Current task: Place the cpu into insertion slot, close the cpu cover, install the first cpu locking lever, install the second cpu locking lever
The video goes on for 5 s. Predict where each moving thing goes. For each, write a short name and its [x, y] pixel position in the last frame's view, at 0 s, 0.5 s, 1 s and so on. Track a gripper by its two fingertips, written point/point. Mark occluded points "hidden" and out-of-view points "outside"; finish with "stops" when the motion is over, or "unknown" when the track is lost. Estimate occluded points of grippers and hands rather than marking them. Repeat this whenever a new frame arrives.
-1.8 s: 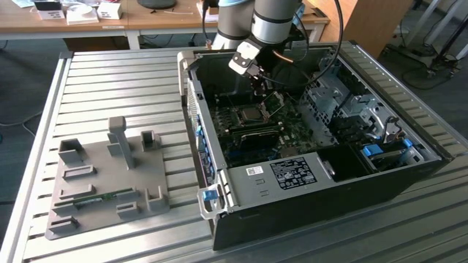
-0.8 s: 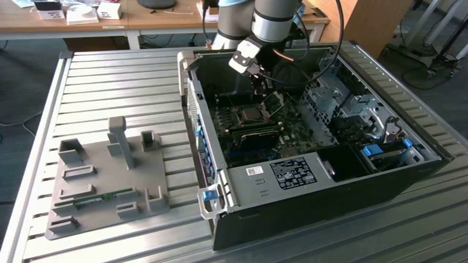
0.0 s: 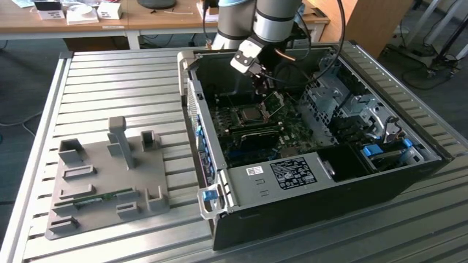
gripper: [259, 98]/[259, 98] [262, 98]/[262, 98] [263, 98]/[263, 97] [263, 98]/[263, 97] [265, 97]/[265, 97] [267, 97]/[267, 97] [267, 97]/[267, 97] [268, 97]/[268, 97] [272, 96]/[272, 96] stops

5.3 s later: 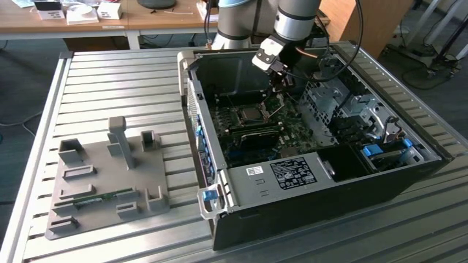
gripper: [274, 96]/[274, 96] [277, 95]/[277, 95] [280, 95]/[280, 95] [284, 94]/[284, 94] [287, 94]/[287, 94] [289, 94]/[289, 93] [290, 94]/[289, 93] [289, 95]/[289, 95] [289, 97]/[288, 97] stops

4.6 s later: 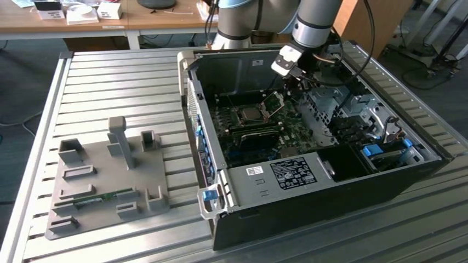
metal CPU socket cover: [272, 104] [272, 103] [271, 103] [267, 102] [262, 105] [255, 109] [251, 112] stops
gripper: [288, 98]/[288, 98] [286, 99]/[286, 99] [281, 100]/[281, 100] [275, 102]/[275, 101] [272, 102]/[272, 102] [271, 103]/[271, 103] [271, 103]/[271, 103] [270, 103]/[270, 103] [270, 103]/[270, 103] [269, 103]/[269, 103] [265, 104]/[265, 104]

